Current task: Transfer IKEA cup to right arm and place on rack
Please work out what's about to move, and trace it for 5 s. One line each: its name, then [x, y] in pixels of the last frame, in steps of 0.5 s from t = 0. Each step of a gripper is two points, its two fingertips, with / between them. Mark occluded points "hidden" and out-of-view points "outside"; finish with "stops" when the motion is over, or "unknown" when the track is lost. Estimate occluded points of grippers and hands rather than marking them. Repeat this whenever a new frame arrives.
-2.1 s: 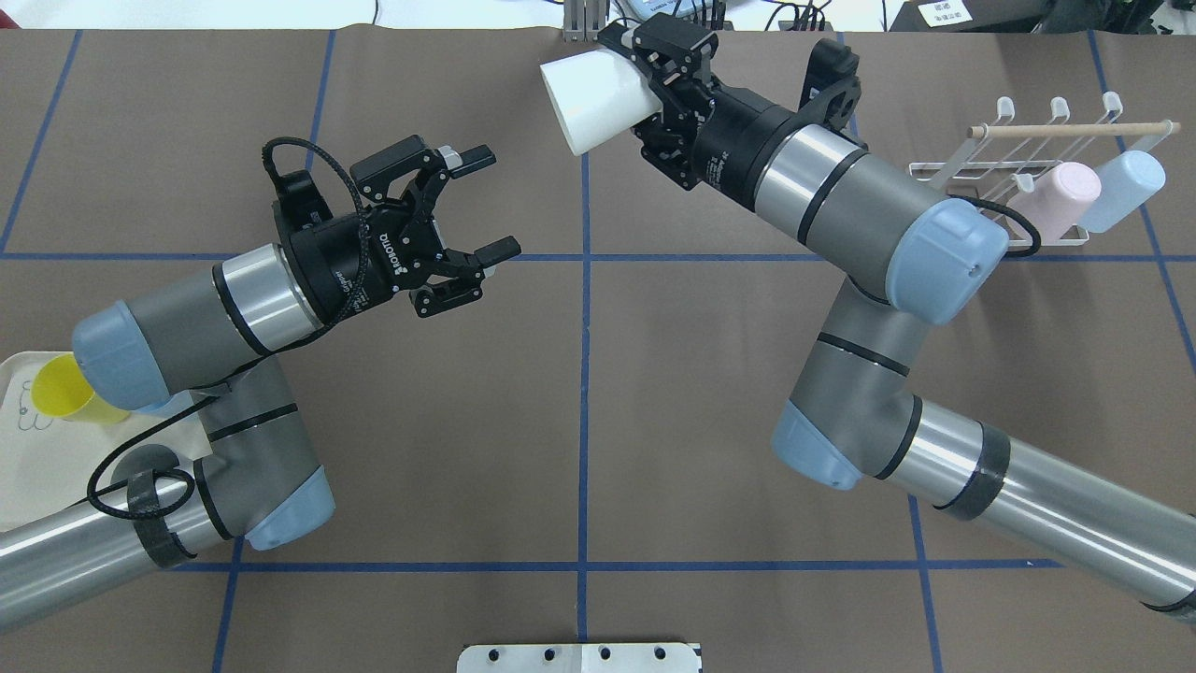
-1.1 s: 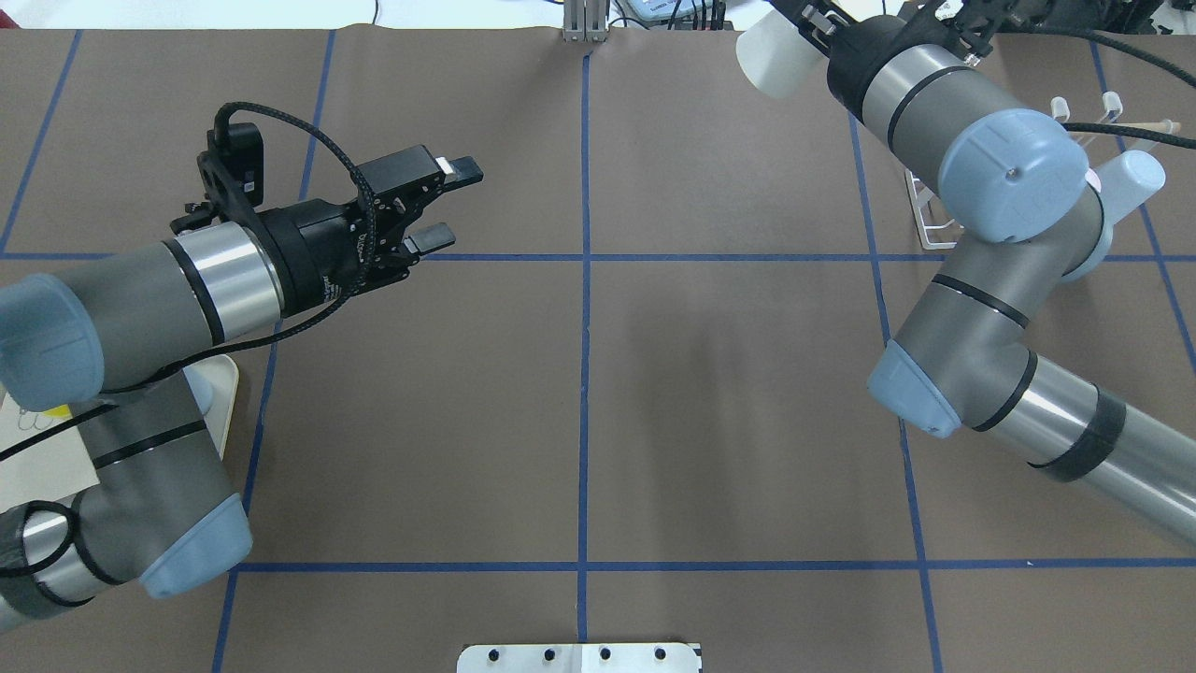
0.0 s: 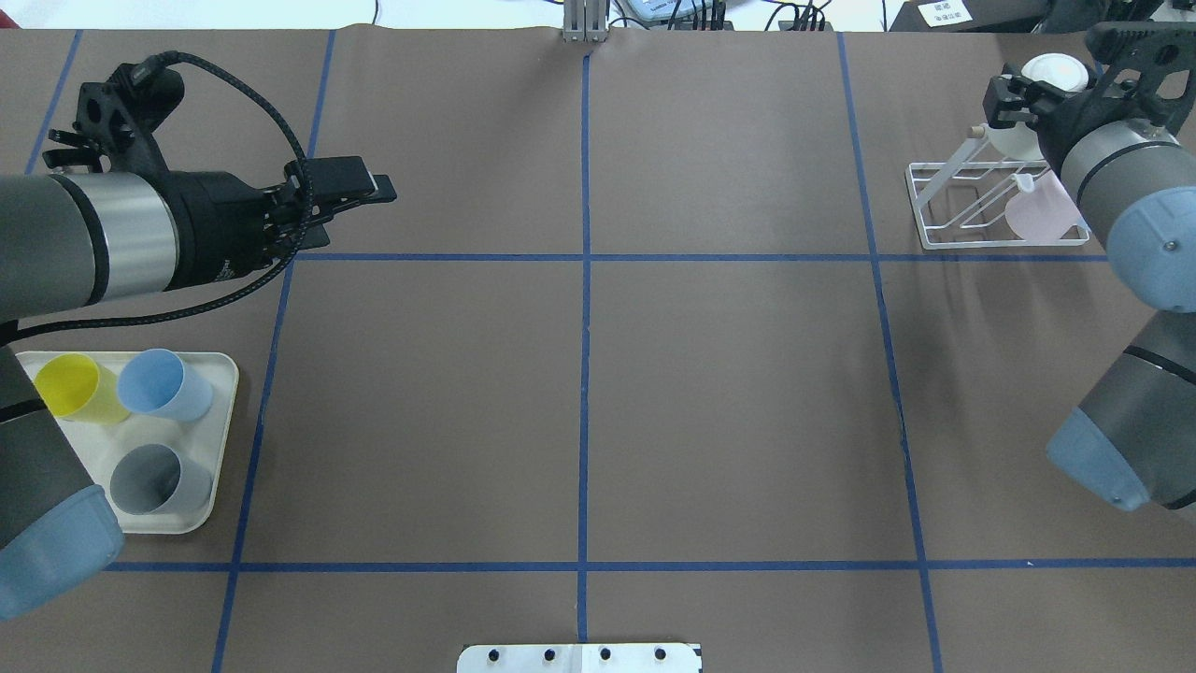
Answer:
white cup: [1035, 103] [1022, 134] [1019, 158] [1024, 163] [1030, 160] [1033, 159] [1033, 164] [1026, 166] [1016, 178] [1007, 192] [1005, 194]
robot's right gripper: [1006, 74]/[1071, 75] [989, 106]/[1051, 107] [987, 130]/[1047, 130] [993, 137]/[1052, 137] [1003, 129]/[1063, 129] [1003, 130]/[1063, 131] [1002, 136]/[1061, 137] [999, 139]/[1057, 140] [984, 137]/[1064, 138] [980, 133]/[1061, 135] [953, 109]/[1023, 125]

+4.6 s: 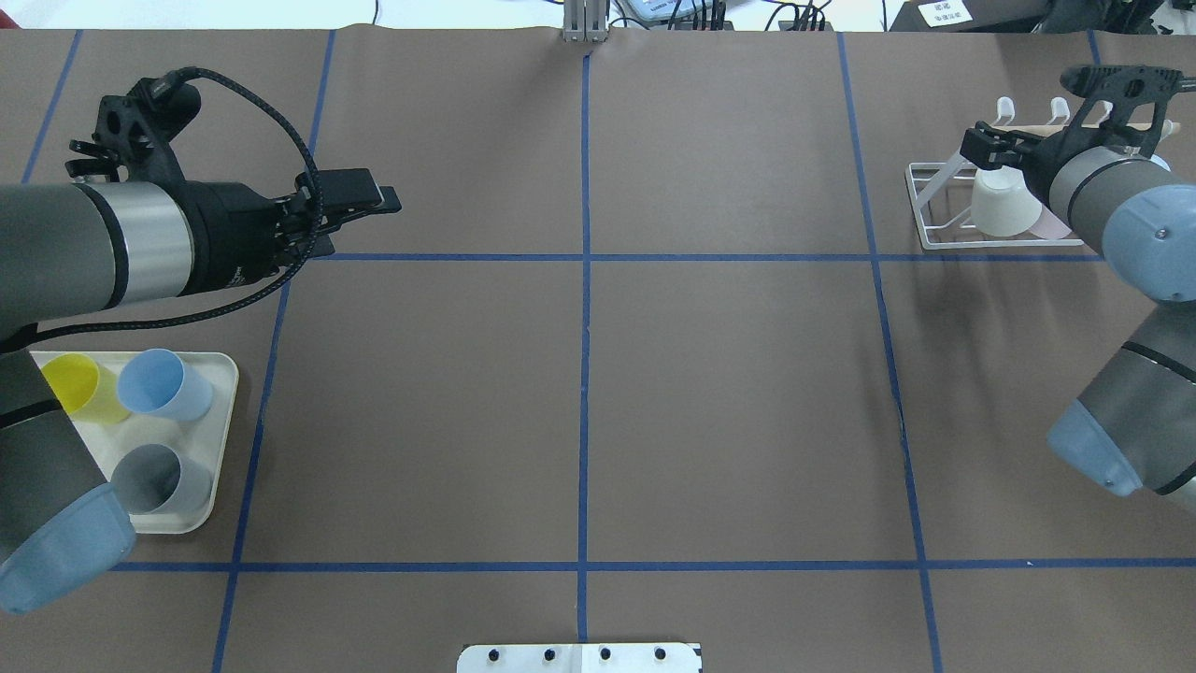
yellow cup: [78, 389] [78, 389] [78, 389] [78, 389] [78, 389] [78, 389] [78, 389] [78, 389] [78, 389] [78, 389] [52, 371]
robot's left gripper: [331, 240]/[391, 201] [292, 239]/[354, 203] [107, 256]/[176, 236] outside/[61, 336] outside/[59, 370] outside/[52, 370] outside/[48, 367] outside/[53, 368] outside/[65, 380] [21, 394]/[68, 392] [39, 391]/[41, 390]
robot's right gripper: [977, 131]/[1057, 135] [948, 102]/[1014, 121] [913, 71]/[961, 114] [856, 73]/[882, 133] [772, 112]/[801, 170] [749, 119]/[780, 176] stops

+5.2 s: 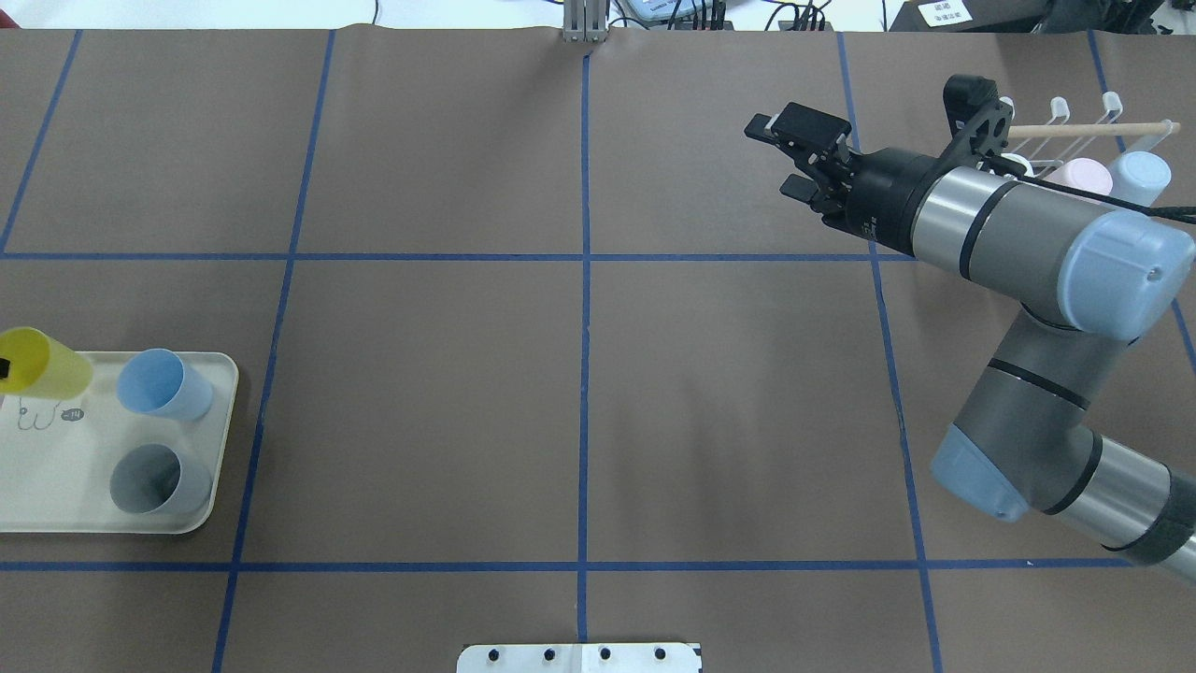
yellow cup: [41, 365] hidden hidden [157, 39] [239, 49] [335, 60] [394, 74] [423, 91] [441, 102] [456, 113] [460, 119]
robot's left gripper: [7, 372]/[9, 372] outside outside [95, 72]/[97, 71] [253, 63]/[253, 61] [339, 92]/[338, 89] [393, 120]/[392, 117] [416, 135]/[416, 133] [432, 151]/[432, 149] [451, 157]/[450, 154] [461, 162]/[459, 153]
robot's right gripper: [751, 128]/[783, 182] [749, 130]/[781, 184] [696, 115]/[726, 177] [606, 89]/[632, 165] [552, 73]/[579, 154] [494, 48]/[523, 136] [462, 38]/[493, 130] [458, 39]/[490, 131] [458, 41]/[490, 133] [455, 48]/[487, 139] [455, 57]/[483, 138]

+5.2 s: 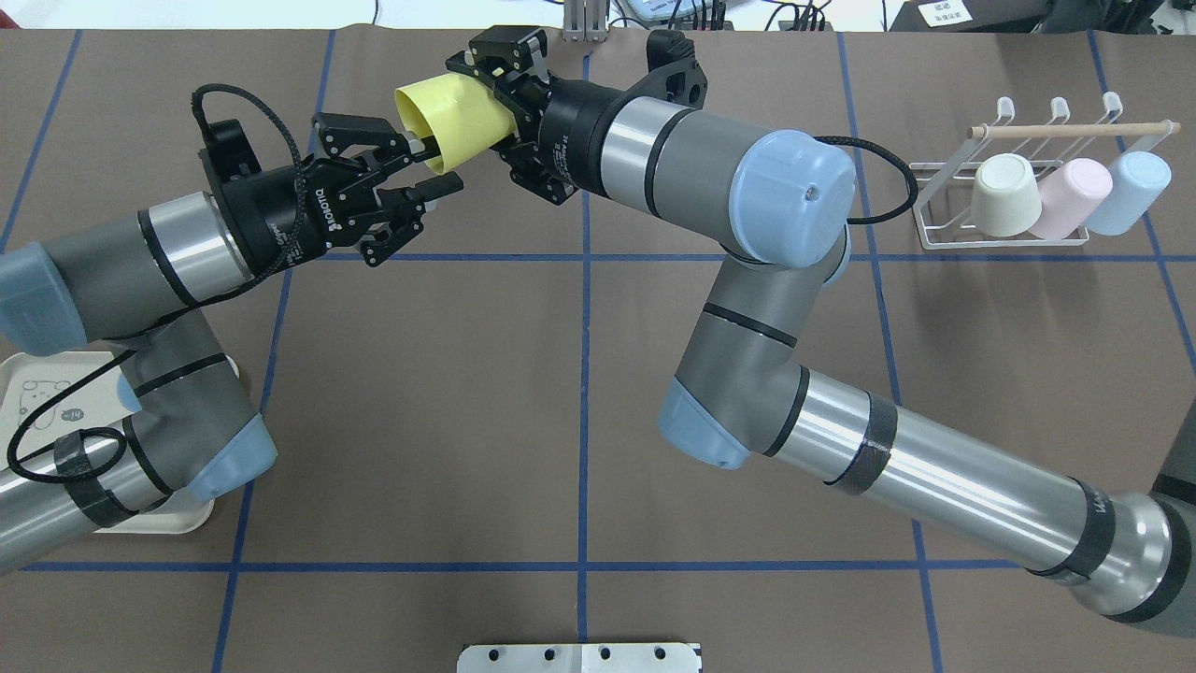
yellow cup: [458, 120] [490, 97] [570, 26] hidden hidden [1096, 9] [1140, 27] [1136, 41] [1125, 59] [1124, 75] [1127, 84]
robot's left gripper: [459, 173]/[453, 144] [435, 199]/[416, 119] [404, 179]/[385, 97] [347, 153]/[357, 86] [281, 128]/[300, 63] [257, 145]/[279, 85] [253, 160]/[277, 102] stops
robot's right gripper: [456, 64]/[478, 130] [484, 42]/[507, 106] outside outside outside outside outside [1121, 9]/[1179, 18] [1111, 29]/[1167, 37] [1106, 47]/[1162, 55] [1110, 56]/[1167, 63]

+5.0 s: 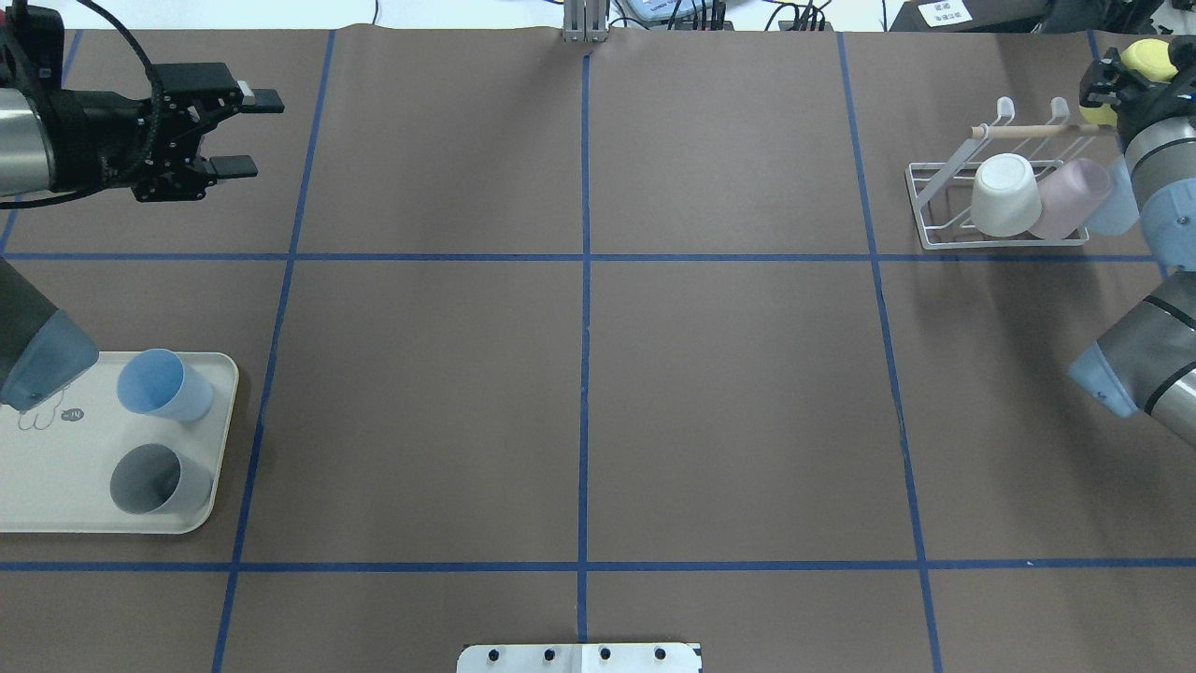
yellow cup: [1127, 84] [1086, 120] [1083, 118] [1086, 118] hidden hidden hidden [1086, 118] stops
robot's left gripper: [256, 163]/[279, 105] [255, 164]/[278, 106] [255, 171]/[280, 114] [212, 179]/[239, 127] [53, 163]/[84, 112] [0, 270]/[38, 222] outside/[22, 287] outside outside/[43, 416] [55, 448]/[131, 434] [71, 458]/[148, 444]
robot's right gripper: [1110, 56]/[1167, 63] [1103, 64]/[1182, 74] [1131, 21]/outside outside outside outside/[976, 42] [870, 22]/[898, 88] [849, 41]/[878, 105] [824, 60]/[853, 122] [806, 82]/[835, 141] [800, 92]/[828, 150]

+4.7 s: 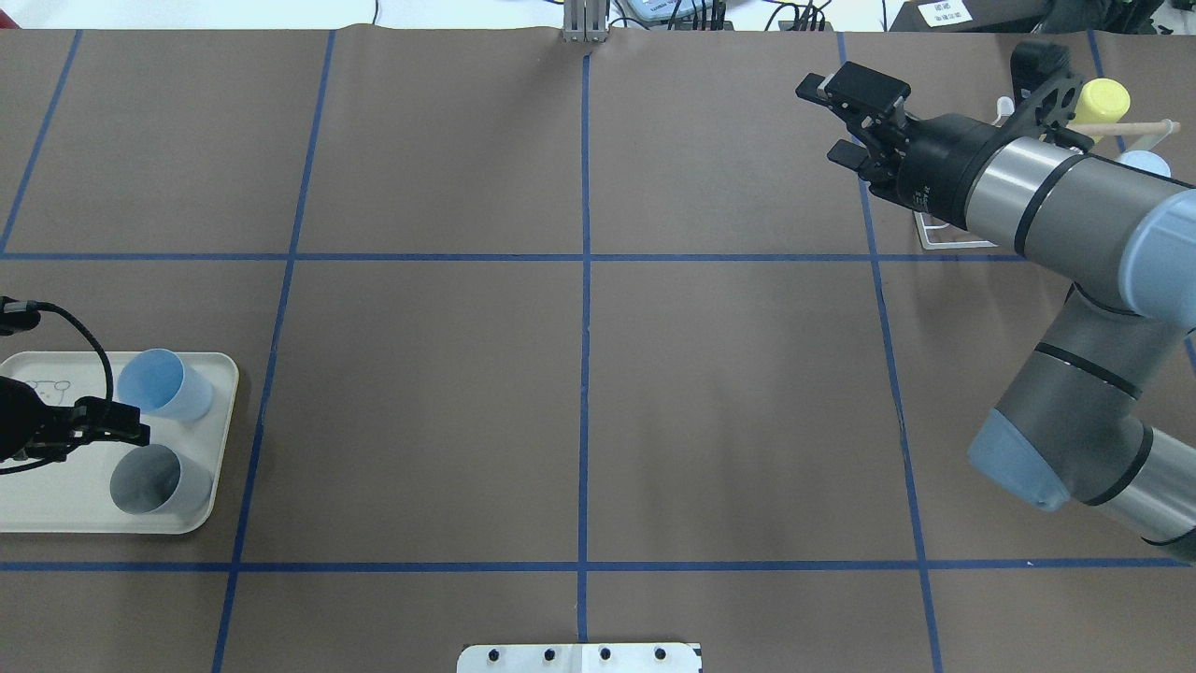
grey cup: [161, 480] [161, 480] [161, 480] [138, 486] [105, 472] [165, 358] [290, 216] [371, 118] [417, 122] [463, 143] [541, 171]
robot's left gripper: [68, 449]/[145, 436] [76, 467]/[153, 455] [95, 481]/[153, 473] [131, 482]/[138, 481] [66, 485]/[68, 484] [119, 382]/[121, 381] [262, 235]/[264, 234] [361, 154]/[362, 152] [400, 149]/[400, 146] [456, 187]/[456, 185] [534, 212]/[533, 210]
robot's right gripper: [802, 87]/[831, 147] [798, 94]/[827, 152] [797, 97]/[826, 155] [796, 101]/[826, 158] [797, 103]/[826, 159] [780, 127]/[808, 179] [758, 144]/[783, 198] [727, 120]/[740, 189] [681, 92]/[687, 174] [647, 113]/[656, 194] [617, 145]/[631, 221]

